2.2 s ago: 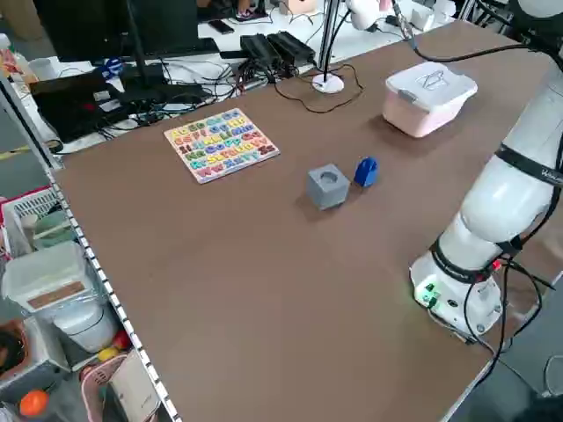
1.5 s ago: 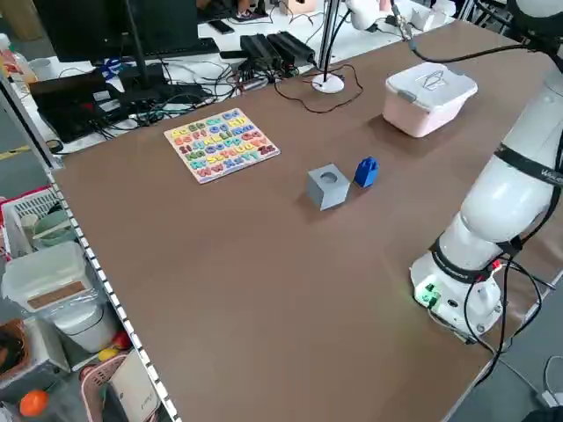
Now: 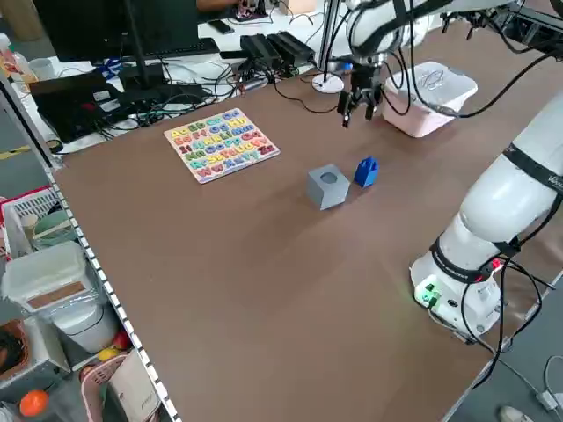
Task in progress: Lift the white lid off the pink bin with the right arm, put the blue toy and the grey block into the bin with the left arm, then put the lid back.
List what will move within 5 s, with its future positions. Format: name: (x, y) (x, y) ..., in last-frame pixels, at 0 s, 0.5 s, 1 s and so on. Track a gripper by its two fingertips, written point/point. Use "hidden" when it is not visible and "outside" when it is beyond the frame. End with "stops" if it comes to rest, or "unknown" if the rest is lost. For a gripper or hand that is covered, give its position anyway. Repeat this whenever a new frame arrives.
white lid: (431, 85) (431, 85) (431, 85) (431, 85) (431, 85) (440, 69) (451, 48) (461, 30) (466, 20) stops
blue toy: (366, 171) (366, 171) (366, 171) (365, 170) (362, 165) (373, 131) (387, 89) (403, 58) (424, 70) hidden hidden
left gripper: (346, 126)/(369, 119) (350, 151)/(372, 142) (356, 164)/(375, 156) (360, 170)/(376, 163) (359, 164)/(370, 158) (371, 129)/(380, 124) (386, 87)/(394, 83) (402, 55)/(410, 52) (425, 69)/(430, 63) (418, 73)/(424, 61) (400, 79)/(409, 62)
right gripper: (443, 32)/(468, 39) (435, 54)/(458, 60) (432, 66)/(451, 72) (432, 74)/(445, 79) (435, 75)/(441, 78) (444, 60)/(448, 61) (454, 40)/(459, 41) (464, 22)/(468, 24) (470, 12)/(475, 14) stops

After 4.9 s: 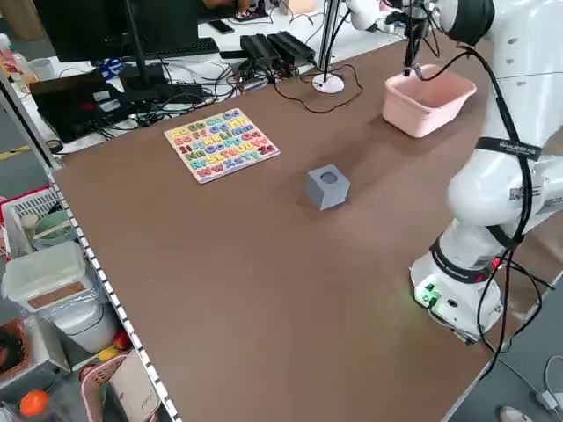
grey block with round hole: (328, 186) (328, 186) (328, 186) (328, 186) (328, 186) (328, 186) (327, 186) (343, 125) (361, 76) (389, 76) (417, 76)
left gripper: (406, 75)/(414, 57) (374, 95)/(385, 81) (342, 116)/(356, 104) (329, 142)/(345, 131) (330, 160)/(343, 149) (331, 168)/(341, 159) (332, 177)/(338, 169) (347, 114)/(353, 106) (366, 64)/(372, 56) (395, 65)/(400, 57) (423, 65)/(429, 57)

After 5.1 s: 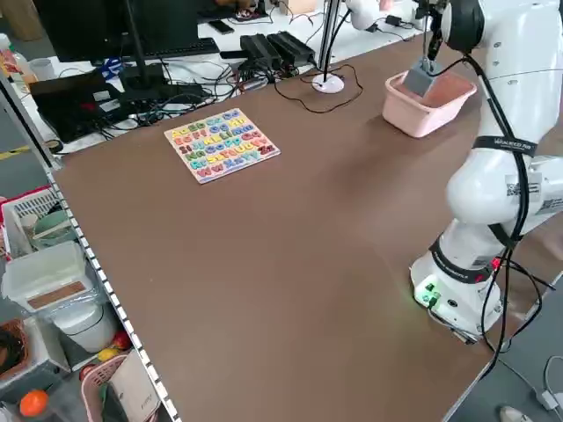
white lid: (467, 18) (467, 18) (461, 29) (456, 39) (450, 51) (443, 64) (436, 77) (433, 83) stops
grey block with round hole: (422, 76) (414, 105) (414, 105) (414, 105) (414, 105) hidden hidden hidden hidden hidden hidden
left gripper: (429, 65)/(435, 57) (430, 69)/(438, 53) (388, 55)/(398, 41) (346, 41)/(358, 30) (320, 33)/(334, 23) outside outside outside outside outside outside
right gripper: (472, 11)/(476, 12) (472, 11)/(476, 12) (465, 20)/(470, 22) (459, 30)/(464, 32) (453, 41)/(457, 43) (446, 54)/(451, 56) (440, 67)/(444, 69) (437, 73)/(441, 75) stops

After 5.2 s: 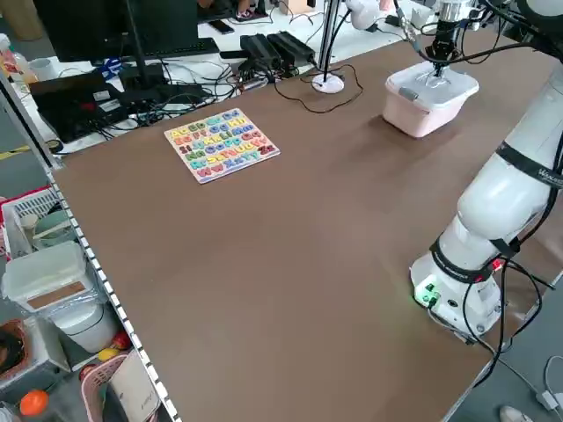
right gripper: (435, 76)/(440, 77) (435, 76)/(439, 77) (435, 76)/(439, 77) (434, 75)/(440, 77) (429, 72)/(443, 76) (425, 68)/(446, 74) outside outside outside outside outside

